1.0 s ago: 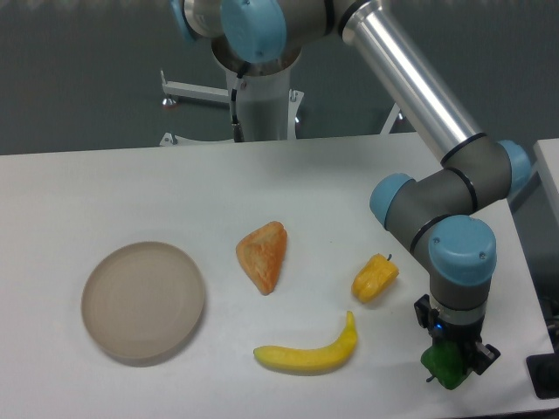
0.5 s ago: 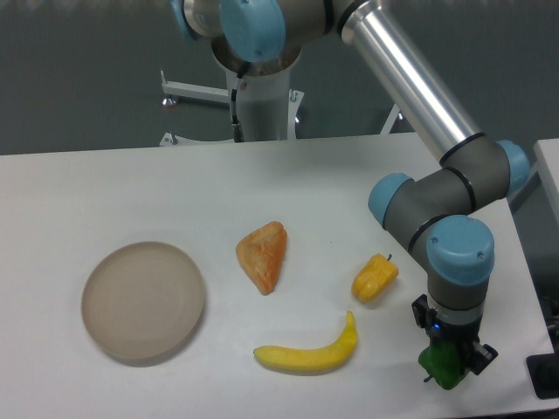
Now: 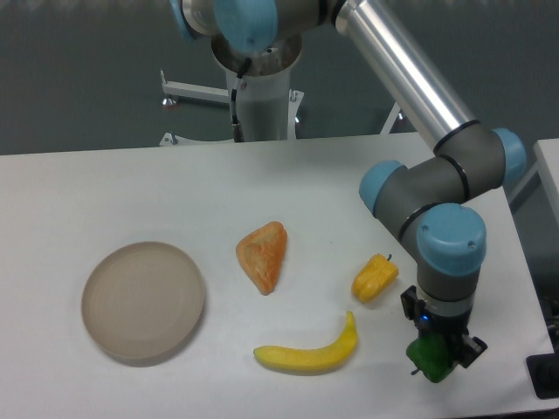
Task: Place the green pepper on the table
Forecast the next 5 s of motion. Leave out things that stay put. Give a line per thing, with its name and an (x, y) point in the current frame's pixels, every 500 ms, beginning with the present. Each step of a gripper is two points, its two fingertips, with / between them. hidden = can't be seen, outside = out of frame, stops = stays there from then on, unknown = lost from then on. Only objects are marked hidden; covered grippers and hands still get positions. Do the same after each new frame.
green pepper: (432, 355) (385, 318) (378, 264) (383, 231) (382, 215) (375, 212) (370, 211) (368, 211) (366, 210) stops
gripper: (450, 357)/(433, 343) (397, 319)/(382, 305) (392, 257)/(380, 243) (400, 222)/(392, 208) (391, 217)/(383, 203) (383, 214)/(375, 201) (378, 214)/(370, 200) (376, 213)/(368, 199) stops

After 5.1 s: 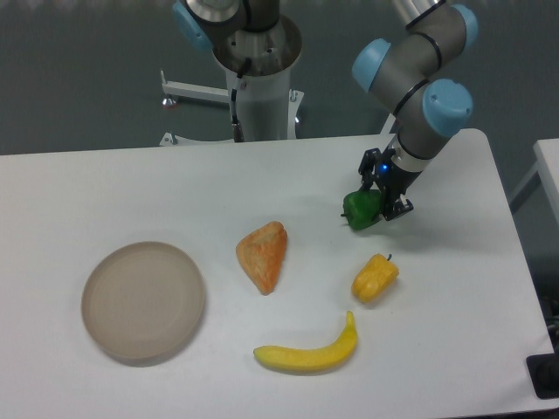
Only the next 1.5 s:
gripper: (371, 212)/(363, 197) (378, 218)/(362, 189) (402, 219)/(379, 184) (451, 227)/(422, 192)

